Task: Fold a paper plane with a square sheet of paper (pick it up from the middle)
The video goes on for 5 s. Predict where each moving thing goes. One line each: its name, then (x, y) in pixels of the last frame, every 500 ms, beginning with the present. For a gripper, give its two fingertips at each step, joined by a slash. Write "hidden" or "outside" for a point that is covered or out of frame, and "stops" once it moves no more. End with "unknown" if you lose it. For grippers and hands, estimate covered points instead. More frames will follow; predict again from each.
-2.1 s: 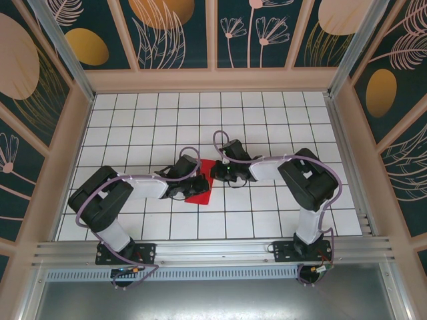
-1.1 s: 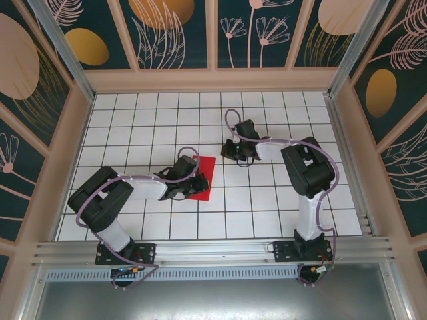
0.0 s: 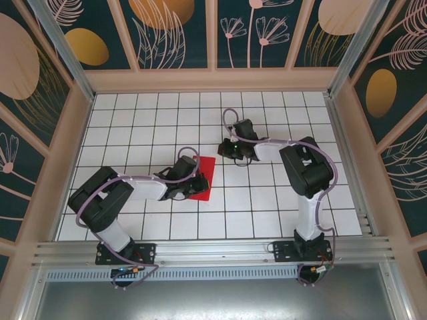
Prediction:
robot's left gripper: (207, 186)/(207, 186) (207, 185)/(207, 185) (213, 181)/(213, 181) (210, 190)/(210, 190) (210, 190)/(210, 190) (212, 185)/(213, 185) (211, 190)/(212, 190) (210, 196)/(211, 196) (208, 201)/(209, 201) (182, 174)/(195, 168) (159, 171)/(175, 159)
robot's right gripper: (219, 151)/(219, 151) (208, 165)/(208, 165) (209, 165)/(209, 165) (209, 165)/(209, 165) (208, 165)/(208, 165) (208, 165)/(208, 165) (208, 165)/(209, 165) (208, 165)/(208, 165) (208, 165)/(208, 165) (209, 159)/(214, 160) (192, 178)/(199, 177)

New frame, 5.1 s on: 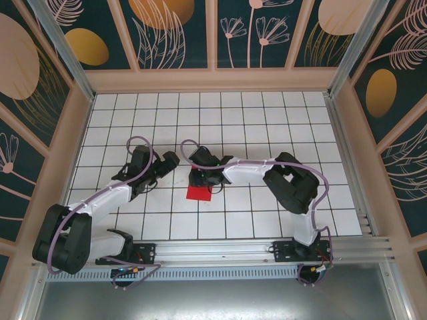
red folded paper: (201, 178) (209, 176) (209, 176) (209, 176) (209, 176) (210, 178) (211, 181) (211, 181) (210, 181) (209, 178) (208, 175)
robot's left gripper: (159, 172)/(175, 159) (169, 176)/(184, 164) (183, 180)/(195, 171) (194, 188)/(204, 181) (197, 185)/(207, 179) (200, 184)/(208, 179) (204, 186)/(207, 183) (202, 185)/(207, 183) (203, 179)/(204, 179) (200, 175)/(201, 175) (200, 176)/(201, 176)
robot's right gripper: (194, 181)/(201, 180) (203, 177)/(211, 176) (214, 162)/(218, 163) (214, 166)/(218, 167) (215, 167)/(218, 168) (217, 172)/(220, 173) (219, 181)/(221, 182) (219, 178)/(220, 178) (218, 175)/(220, 176) (217, 174)/(218, 174) (217, 177)/(217, 177)

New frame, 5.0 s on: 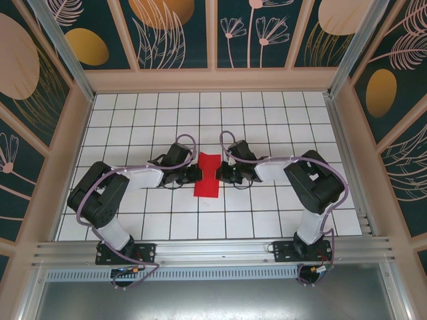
robot's left gripper: (200, 176)/(201, 176) (200, 176)/(201, 176) (199, 177)/(203, 176) (198, 187)/(204, 185) (203, 185)/(207, 184) (206, 181)/(212, 179) stops

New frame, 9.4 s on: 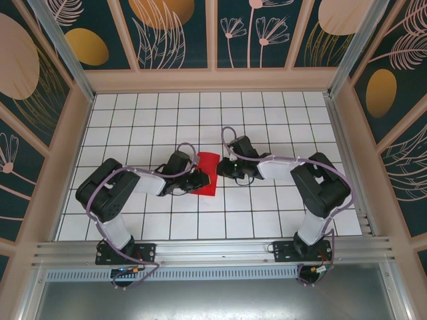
robot's right gripper: (218, 172)/(220, 172) (215, 181)/(215, 181) (211, 187)/(211, 187) (213, 190)/(213, 190) (213, 192)/(213, 192) stops

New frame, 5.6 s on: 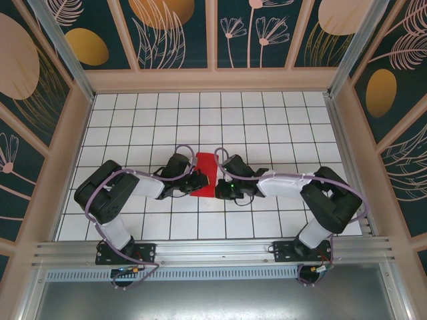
robot's left gripper: (208, 182)/(208, 182) (208, 182)/(208, 182) (207, 180)/(208, 180) (205, 182)/(206, 182) (205, 182)/(205, 182) (205, 182)/(205, 182) (205, 182)/(205, 182) (205, 182)/(206, 182) (204, 175)/(206, 174) (198, 169)/(202, 168) (205, 174)/(206, 174)
robot's right gripper: (217, 195)/(217, 195) (213, 191)/(213, 191) (213, 192)/(213, 192) (213, 192)/(214, 192) (209, 186)/(209, 186) (210, 191)/(210, 191) (217, 198)/(217, 198) (212, 190)/(212, 190) stops

